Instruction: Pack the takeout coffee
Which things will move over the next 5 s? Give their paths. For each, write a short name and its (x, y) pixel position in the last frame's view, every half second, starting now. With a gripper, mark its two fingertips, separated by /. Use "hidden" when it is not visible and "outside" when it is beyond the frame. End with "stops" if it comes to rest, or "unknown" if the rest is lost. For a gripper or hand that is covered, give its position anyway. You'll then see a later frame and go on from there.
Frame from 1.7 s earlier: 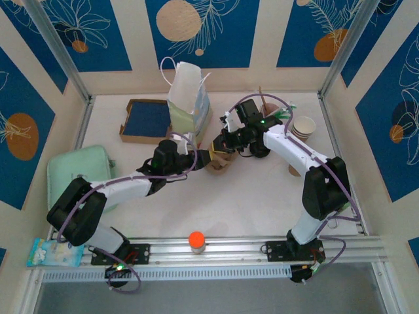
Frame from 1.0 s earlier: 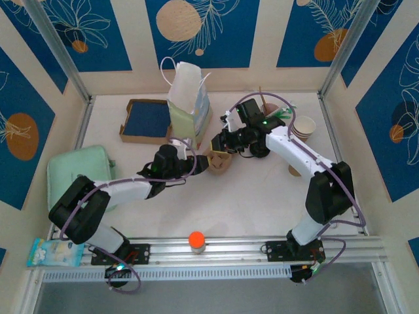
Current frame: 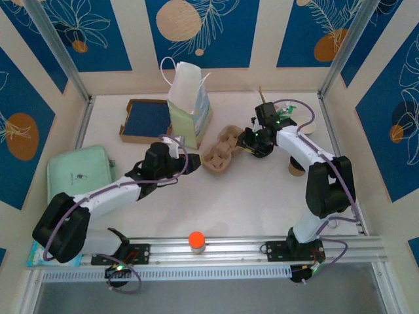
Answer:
robot's left gripper: (194, 158)/(200, 157) (191, 159)/(197, 159) (189, 159)/(196, 159) (188, 159)/(195, 158) (187, 159)/(194, 158) stops

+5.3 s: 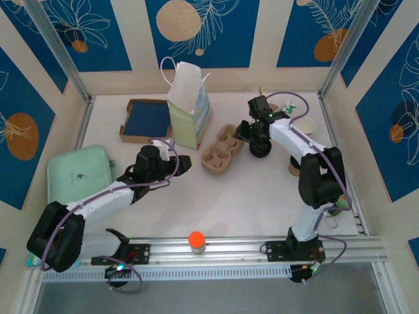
robot's right gripper: (239, 138)/(246, 140) (236, 135)/(242, 139) (240, 136)/(246, 138) (240, 126)/(247, 128) (242, 134)/(248, 134) (243, 134)/(246, 134) (243, 134)/(243, 134) (241, 134)/(245, 134) stops

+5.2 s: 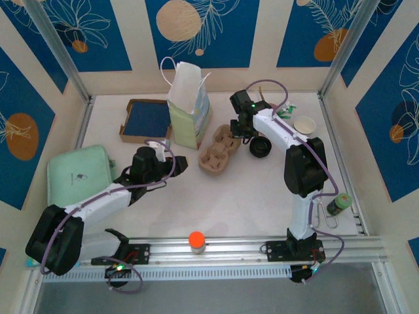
robot's left gripper: (180, 160)/(187, 159) (180, 160)/(187, 159) (179, 159)/(185, 158) (177, 159)/(184, 158) (176, 160)/(182, 159) (175, 161)/(182, 160) (175, 161)/(182, 160) (174, 160)/(181, 159) (178, 163)/(187, 162) (187, 163)/(194, 163) (192, 165)/(195, 165)

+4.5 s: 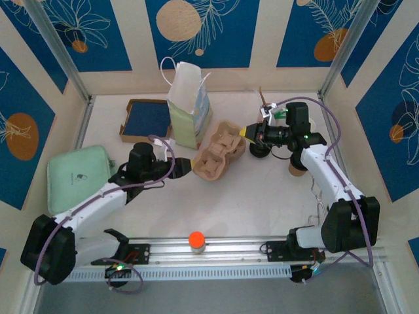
brown pulp cup carrier: (218, 150) (215, 149) (212, 148) (209, 148) stops
robot's left gripper: (187, 163)/(193, 163) (192, 165)/(195, 165) (195, 166)/(195, 166) (192, 165)/(192, 165) (190, 169)/(190, 169) stops
robot's right gripper: (241, 134)/(241, 134) (236, 133)/(236, 133) (231, 128)/(234, 130) (228, 140)/(240, 141) (217, 153)/(229, 153) (205, 152)/(216, 153) (205, 152)/(215, 152) (205, 151)/(215, 152) stops

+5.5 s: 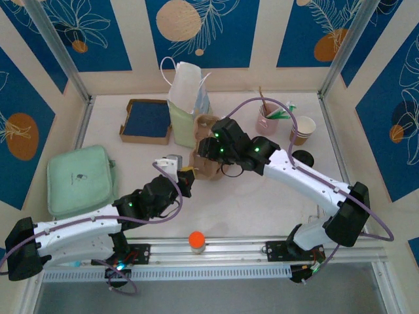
brown pulp cup carrier: (206, 147) (207, 147) (208, 147) (209, 147) (222, 144) (259, 139) (266, 143) (269, 143) (273, 142) stops
stack of pulp cup carriers: (223, 155) (223, 155) (223, 155) (223, 155) (223, 155) (223, 155) (223, 155) (228, 151) (235, 143) (239, 138) (239, 137)
robot's left gripper: (192, 169)/(192, 169) (193, 169)/(193, 169) (193, 169)/(193, 169) (191, 168)/(197, 170) (185, 165)/(196, 169) (184, 169)/(189, 169) (195, 181)/(199, 181) (217, 179)/(220, 179) (229, 172)/(232, 173) (239, 163)/(242, 163) (218, 148)/(229, 152)
robot's right gripper: (203, 147)/(213, 150) (203, 146)/(214, 149) (205, 147)/(213, 149) (207, 147)/(213, 148) (218, 144)/(224, 145) (257, 140)/(262, 142) (265, 143)/(269, 145) (267, 143)/(271, 145) (272, 142)/(276, 144) stops

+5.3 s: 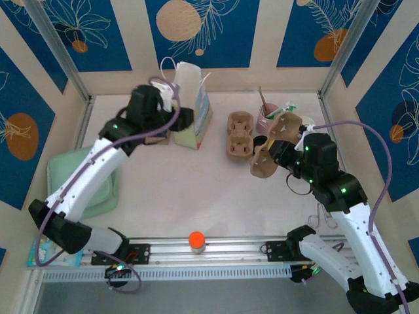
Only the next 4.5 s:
brown pulp cup carrier: (276, 145) (275, 147) (276, 149) stops
printed paper gift bag: (189, 106) (189, 106) (191, 112) (197, 129) (201, 149) (197, 147) (193, 145) (192, 145) (198, 148) (198, 150)
robot's left gripper: (178, 112)/(192, 114) (159, 100)/(173, 99) (168, 100)/(172, 100) (180, 121)/(181, 121) (188, 147)/(194, 147) (173, 114)/(192, 118) (188, 99)/(204, 110) (186, 90)/(202, 101) (188, 91)/(203, 101) (187, 103)/(201, 112)
robot's right gripper: (274, 145)/(278, 147) (272, 147)/(276, 149) (274, 149)/(278, 151) stops

